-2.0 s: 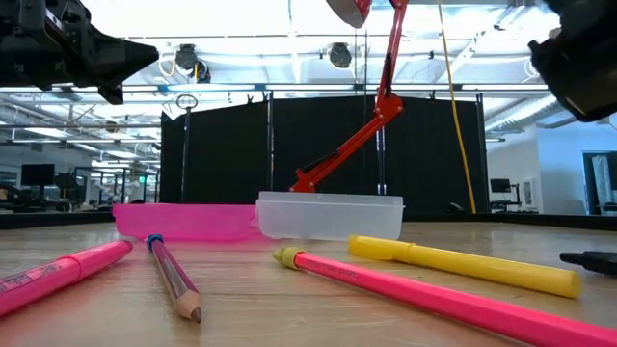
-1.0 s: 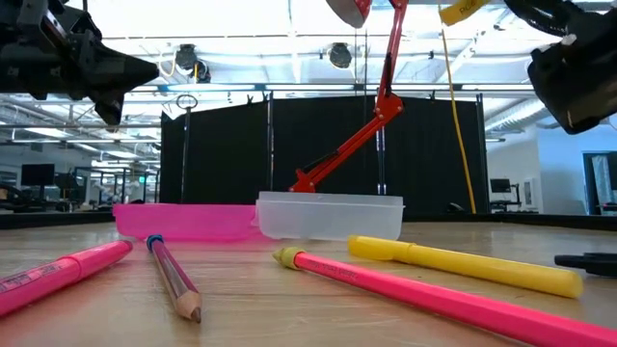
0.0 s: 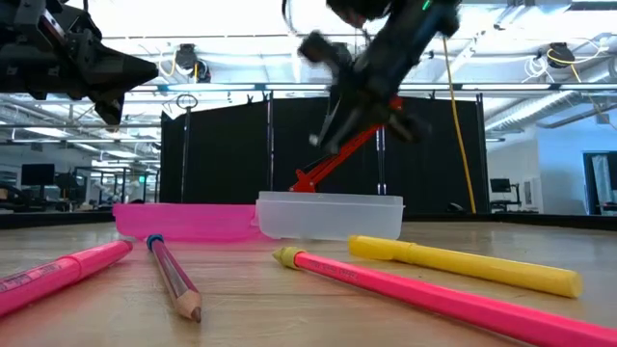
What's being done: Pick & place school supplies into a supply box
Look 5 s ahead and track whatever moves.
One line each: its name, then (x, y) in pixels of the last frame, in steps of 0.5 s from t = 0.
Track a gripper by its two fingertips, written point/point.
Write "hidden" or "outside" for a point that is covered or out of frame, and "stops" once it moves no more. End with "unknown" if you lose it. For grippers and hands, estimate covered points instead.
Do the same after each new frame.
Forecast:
robot's left gripper: (158, 72)/(156, 68) (157, 70)/(155, 67) (157, 70)/(155, 67) (157, 72)/(155, 68) (156, 87)/(154, 84) (157, 69)/(155, 66) (163, 89)/(162, 86) (164, 92)/(163, 90) (172, 118)/(171, 116) (256, 41)/(250, 40) (228, 46)/(210, 49)
robot's right gripper: (321, 145)/(324, 148) (318, 206)/(321, 208) (324, 216)/(329, 219) (309, 190)/(330, 204) outside/(375, 12) (435, 31)/(434, 32) (469, 12)/(469, 12) (490, 10)/(490, 10) stops

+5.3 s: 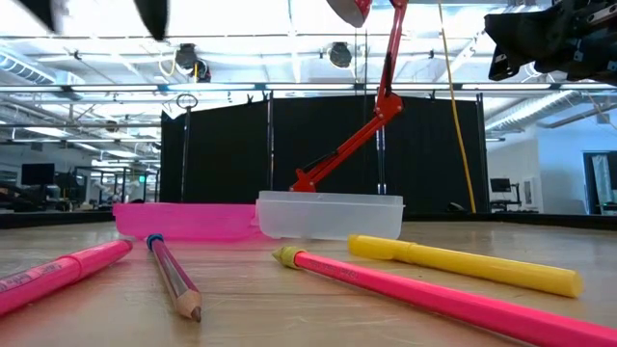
pink highlighter: (56, 276) (56, 276) (56, 276) (56, 276) (55, 275) (45, 268) (96, 163) (319, 148) hidden hidden hidden
pink pencil with yellow eraser: (453, 303) (453, 303) (453, 303) (453, 303) (453, 303) (453, 303) (453, 303) (462, 301) stops
robot's left gripper: (166, 35)/(72, 33) (122, 137)/outside (106, 264)/outside (76, 279)/outside (39, 337)/outside outside (46, 194)/(32, 196) (267, 81)/(264, 82) (308, 119)/(308, 120) (199, 105)/(199, 106) (272, 70)/(272, 70)
robot's right gripper: (492, 9)/(492, 9) (491, 12)/(491, 12) (490, 14)/(490, 14) (490, 17)/(490, 17) (490, 19)/(490, 19) (489, 20)/(489, 20) (488, 25)/(488, 25) (483, 41)/(483, 41) (475, 60)/(475, 60) (470, 73)/(470, 73) (466, 58)/(466, 58)

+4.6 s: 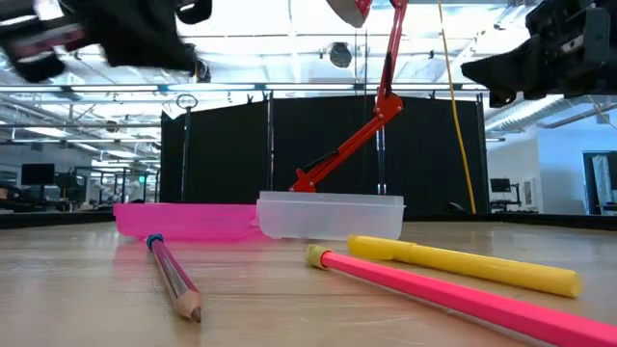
robot's left gripper: (197, 75)/(196, 75) (303, 94)/(302, 94) (346, 178)/(327, 181) (344, 196)/(315, 203) (334, 221)/(315, 225) (326, 225)/(321, 226) (326, 191)/(326, 191) (384, 177)/(376, 182) (384, 163)/(374, 165) (395, 169)/(387, 173) (362, 180)/(349, 182)
robot's right gripper: (469, 68)/(469, 68) (463, 64)/(463, 64) (462, 78)/(462, 78) (463, 85)/(463, 85) (462, 80)/(462, 80) (462, 79)/(462, 79) (462, 78)/(462, 78) (462, 74)/(462, 74) (462, 66)/(462, 66) stops

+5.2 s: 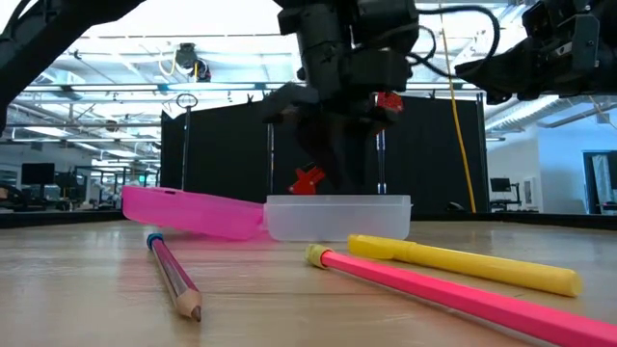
robot's left gripper: (362, 190)/(341, 192) (356, 214)/(328, 219) (343, 232)/(326, 235) (336, 235)/(333, 236) (334, 217)/(332, 218) (346, 155)/(346, 155) (391, 67)/(391, 67) (272, 16)/(272, 16) (203, 53)/(203, 53) (193, 63)/(193, 62) (190, 114)/(189, 112)
robot's right gripper: (462, 68)/(462, 68) (462, 69)/(462, 69) (462, 73)/(462, 73) (462, 73)/(462, 73) (462, 73)/(462, 73) (462, 77)/(462, 77) (462, 74)/(462, 74) (467, 71)/(467, 71) (431, 84)/(431, 84) (369, 117)/(369, 117) (327, 143)/(320, 146)

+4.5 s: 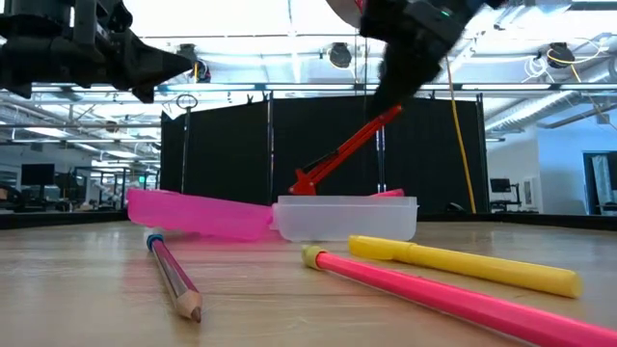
pink highlighter: (357, 200) (357, 200) (357, 200) (357, 200) (357, 200) (358, 197) (344, 147) (324, 110) (313, 170) (308, 170) hidden
robot's left gripper: (193, 63)/(193, 62) (190, 114)/(189, 112) (187, 124)/(185, 123) (185, 129)/(184, 127) (184, 131)/(183, 129) (184, 131)/(183, 129) (184, 132)/(183, 131) (184, 133)/(183, 132) (179, 145)/(178, 144) (181, 151)/(180, 151) (180, 159)/(179, 159)
robot's right gripper: (369, 117)/(369, 117) (327, 143)/(320, 146) (309, 194)/(309, 192) (314, 199)/(315, 197) (333, 222)/(332, 218) (325, 216)/(325, 215) (329, 167)/(327, 167) (322, 117)/(317, 115) (315, 179)/(310, 177) (309, 180)/(304, 178) (312, 215)/(307, 214)

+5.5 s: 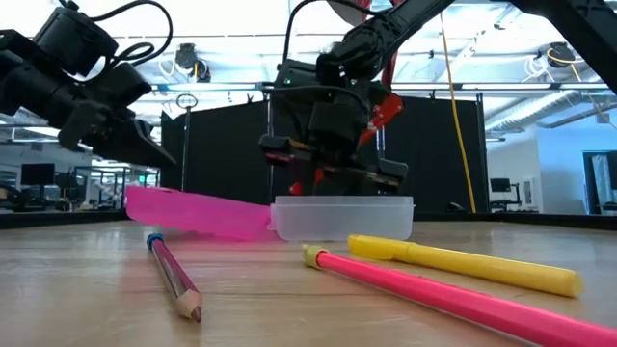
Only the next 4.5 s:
robot's left gripper: (179, 168)/(177, 168) (180, 165)/(178, 165) (184, 158)/(182, 157) (187, 154)/(186, 153) (186, 156)/(184, 155) (187, 154)/(186, 153) (185, 156)/(184, 155) (180, 157)/(178, 155) (179, 151)/(178, 148) (179, 144)/(177, 141)
robot's right gripper: (319, 231)/(304, 227) (325, 161)/(304, 153) (344, 94)/(343, 94) (365, 188)/(365, 188) (365, 214)/(365, 214) (361, 216)/(361, 216) (332, 119)/(332, 119) (404, 32)/(404, 32) (456, 40)/(456, 40) (488, 44)/(488, 44)

